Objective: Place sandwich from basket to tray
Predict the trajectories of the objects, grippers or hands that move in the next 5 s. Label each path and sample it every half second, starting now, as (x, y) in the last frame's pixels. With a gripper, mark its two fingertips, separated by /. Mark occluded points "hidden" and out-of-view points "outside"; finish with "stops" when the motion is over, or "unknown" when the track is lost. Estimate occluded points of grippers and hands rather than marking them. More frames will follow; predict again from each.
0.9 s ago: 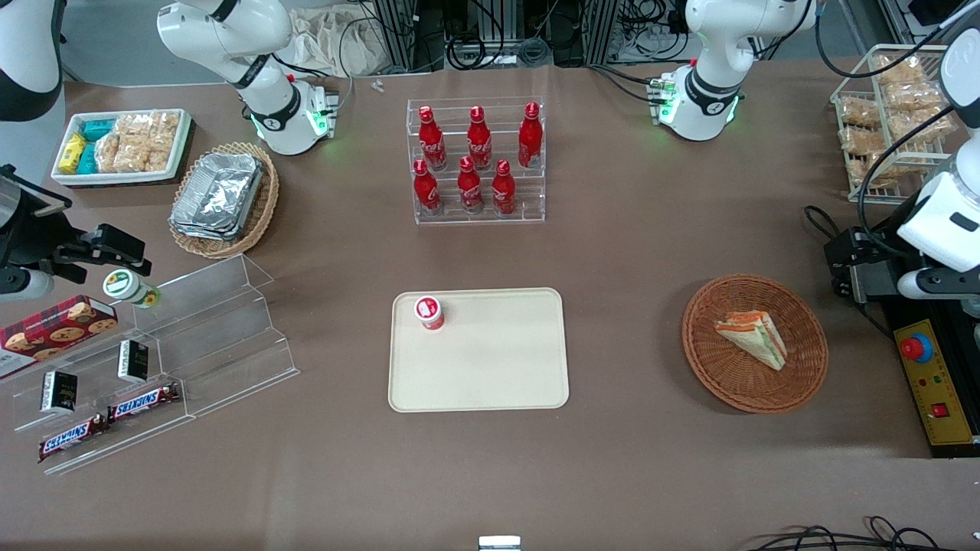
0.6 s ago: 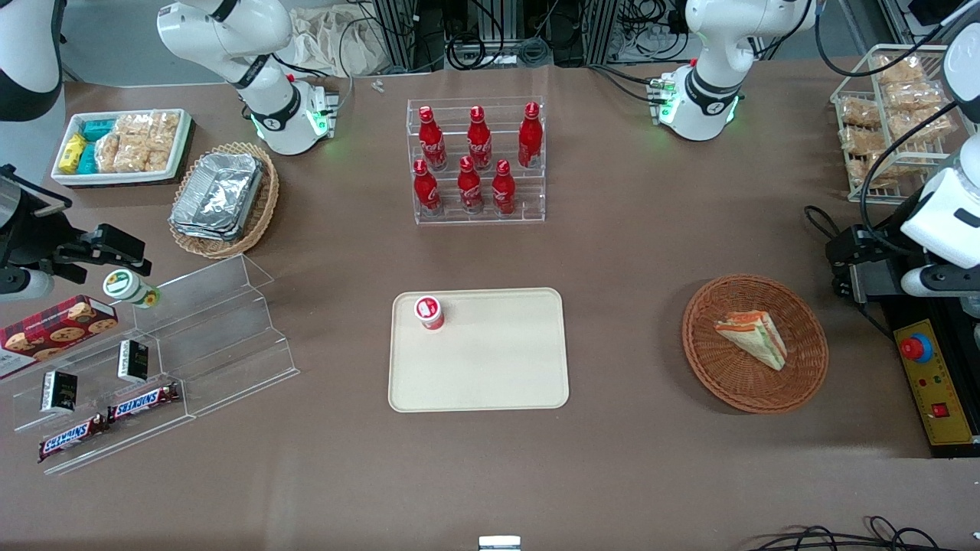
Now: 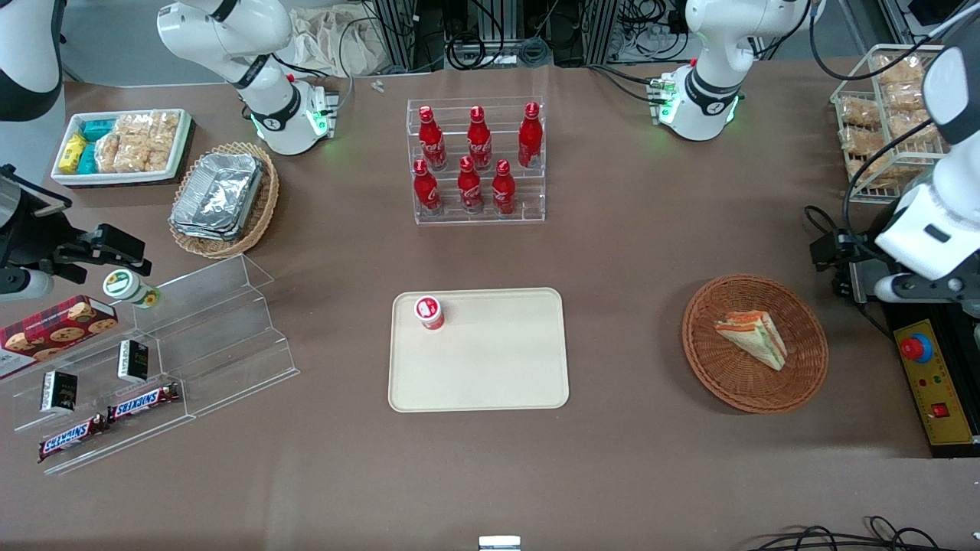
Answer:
wrapped triangular sandwich: (753, 337) (753, 337) (753, 337) (753, 337) (760, 330) (775, 314) (791, 298) (769, 291) (682, 300) (601, 313) (550, 331)
gripper: (817, 268)/(882, 267) (787, 295)/(842, 293) (773, 319)/(817, 307) (764, 342)/(796, 316) (750, 346)/(777, 318) (752, 341)/(766, 327) (777, 323)/(783, 317) (793, 280)/(799, 275) (684, 270)/(693, 268) (589, 288)/(598, 287) (541, 311)/(548, 312)

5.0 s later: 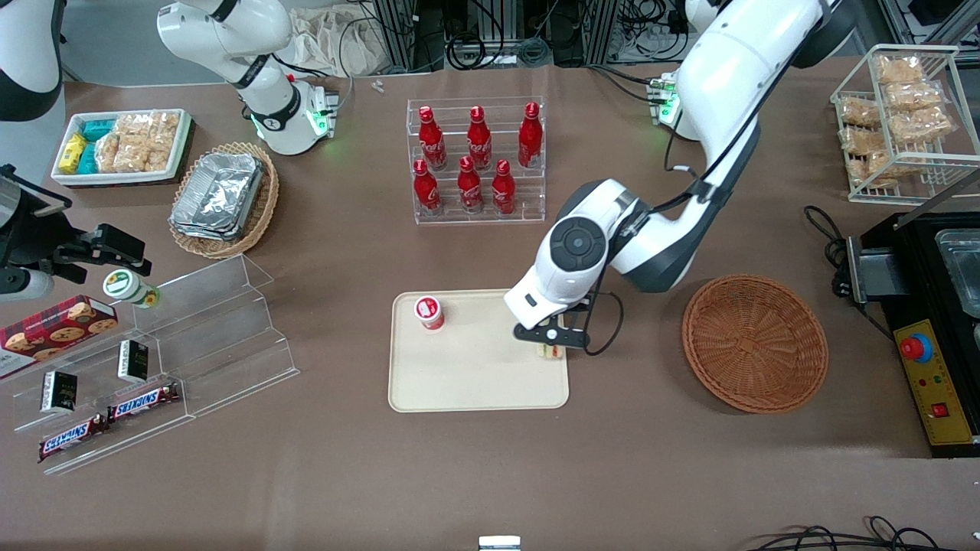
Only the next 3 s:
gripper: (543, 311)/(550, 312) (533, 325)/(540, 326) (530, 324)/(552, 329) (548, 310)/(593, 315) (638, 284)/(693, 288) (764, 250)/(827, 250) (806, 249)/(870, 244)

